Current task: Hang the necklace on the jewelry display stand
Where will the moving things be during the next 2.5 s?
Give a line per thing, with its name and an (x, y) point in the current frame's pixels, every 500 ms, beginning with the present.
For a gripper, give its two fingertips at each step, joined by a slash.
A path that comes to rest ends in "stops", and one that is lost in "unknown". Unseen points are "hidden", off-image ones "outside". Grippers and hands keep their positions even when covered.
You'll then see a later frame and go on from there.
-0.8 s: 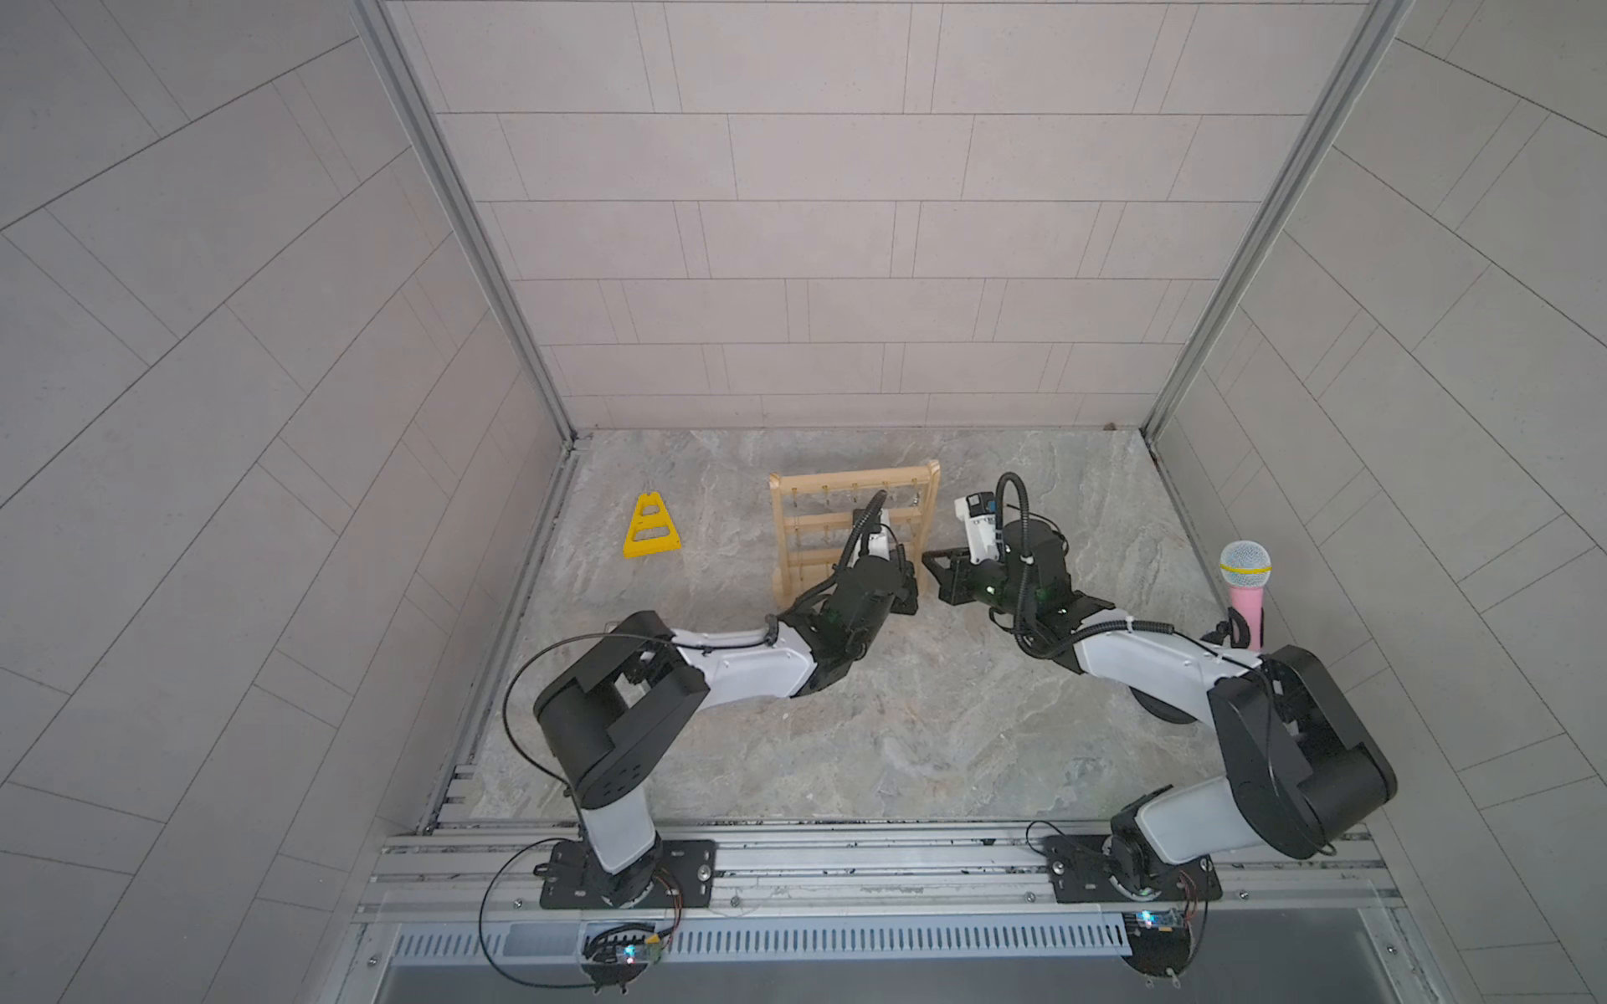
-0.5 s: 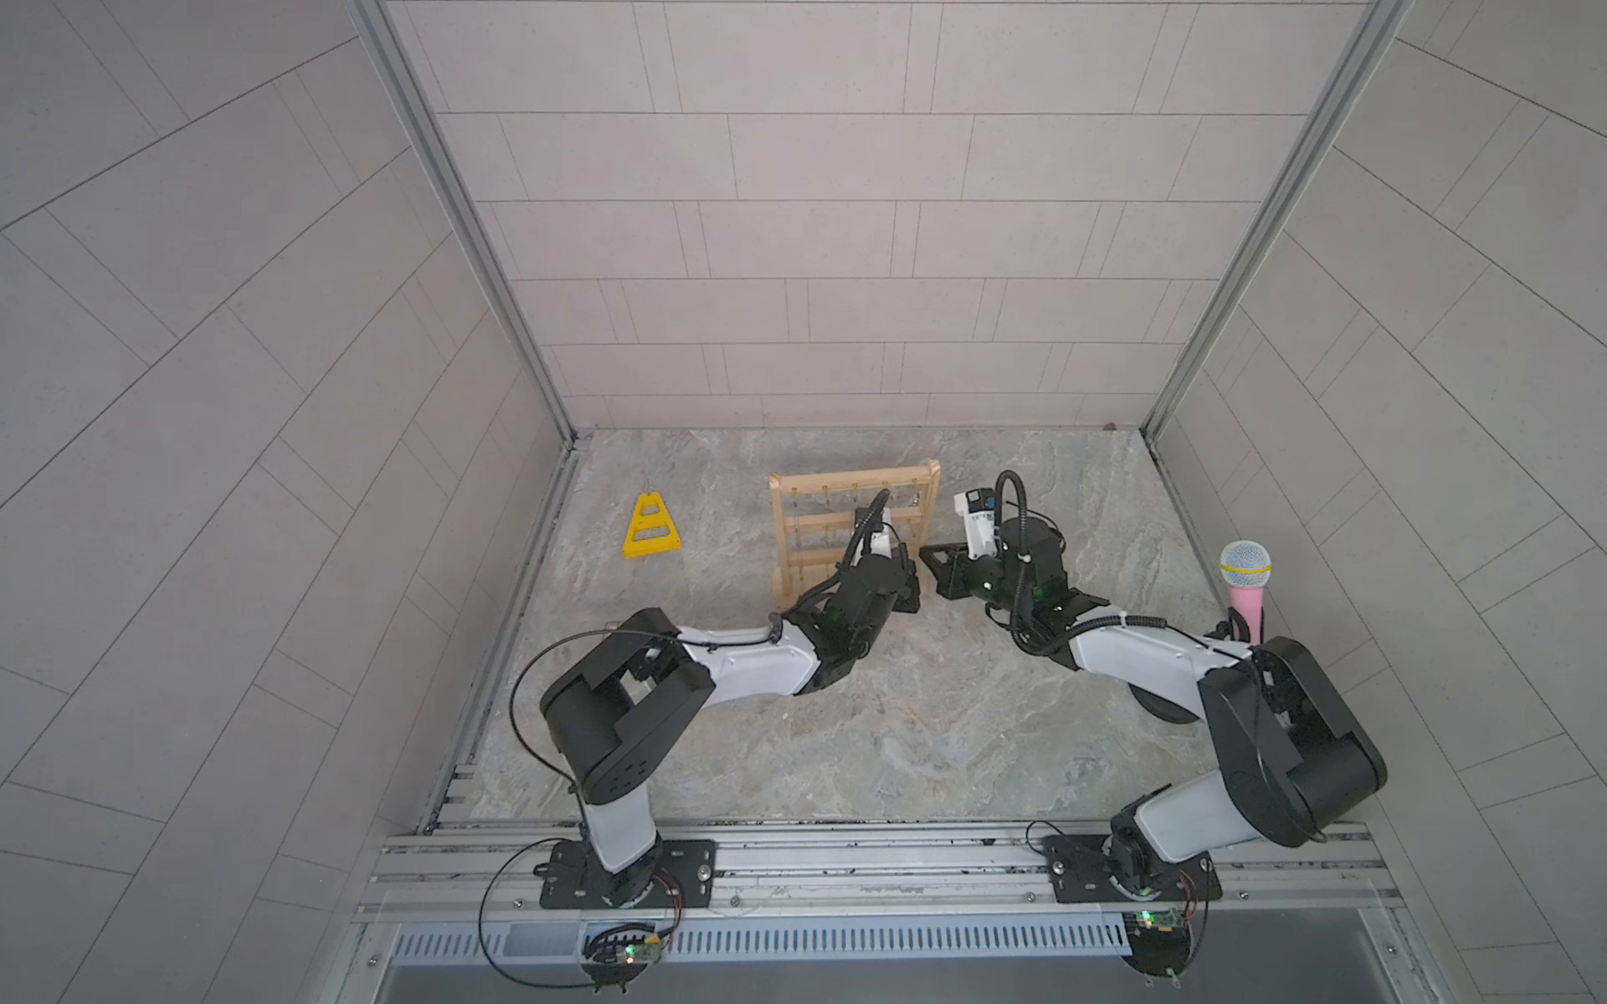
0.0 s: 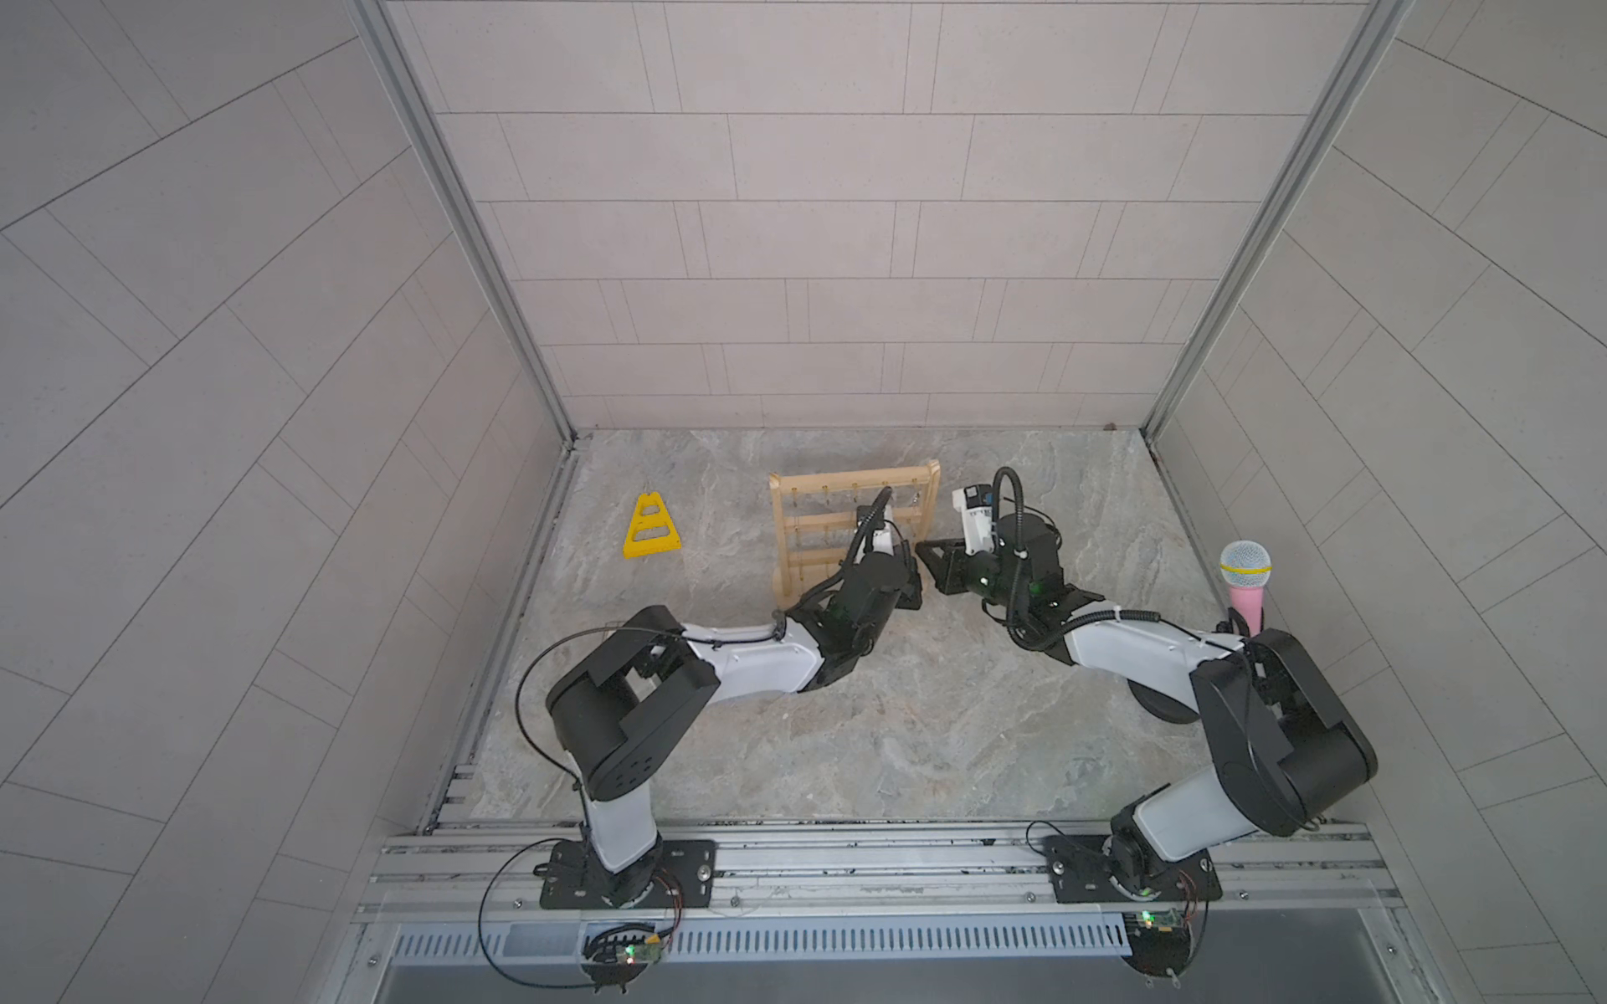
left gripper: (904, 547)/(914, 552) (904, 547)/(914, 552) (894, 555)/(909, 560) (802, 551)/(825, 556) (649, 564)/(672, 553) (617, 559)/(664, 562)
right gripper: (914, 545)/(916, 552) (914, 547)/(916, 555) (924, 547)/(924, 557) (939, 572)/(953, 605) (1010, 565)/(1011, 603) (1045, 578)/(1041, 614)

